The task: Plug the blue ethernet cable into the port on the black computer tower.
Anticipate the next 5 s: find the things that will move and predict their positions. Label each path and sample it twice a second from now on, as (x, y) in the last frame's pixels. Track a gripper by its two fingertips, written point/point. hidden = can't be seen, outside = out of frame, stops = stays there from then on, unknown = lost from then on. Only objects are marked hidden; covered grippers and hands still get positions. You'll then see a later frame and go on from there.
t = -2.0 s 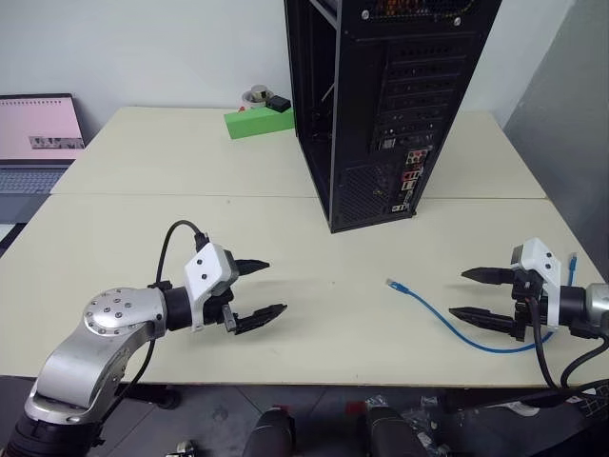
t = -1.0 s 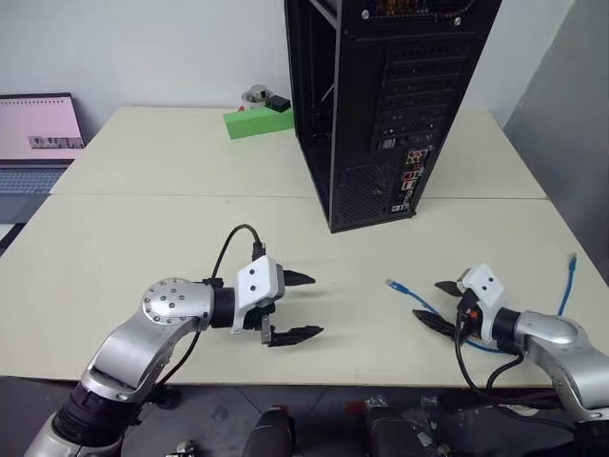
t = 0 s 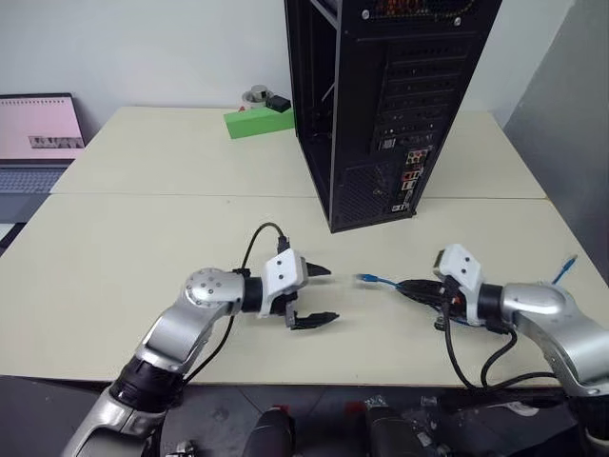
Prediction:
blue ethernet cable: (470, 299) (445, 305) (443, 305) (440, 306) (440, 306) (439, 305) (435, 303) (448, 290) (471, 271) (485, 256) (482, 258)
left gripper: (332, 272)/(340, 315) (337, 281)/(341, 313) (336, 293)/(336, 303) (335, 291)/(333, 301) (340, 285)/(336, 299) (341, 281)/(336, 295) (340, 275)/(336, 290) (340, 256)/(350, 272) (344, 229)/(371, 245) (351, 206)/(388, 221) (351, 204)/(388, 221)
right gripper: (398, 283)/(396, 288) (370, 296)/(369, 301) (373, 294)/(372, 303) (383, 283)/(379, 306) (356, 280)/(345, 309) (345, 283)/(339, 296) (343, 279)/(339, 288) (366, 251)/(362, 259) (401, 208)/(397, 215) (422, 175)/(417, 182) (419, 179)/(414, 186)

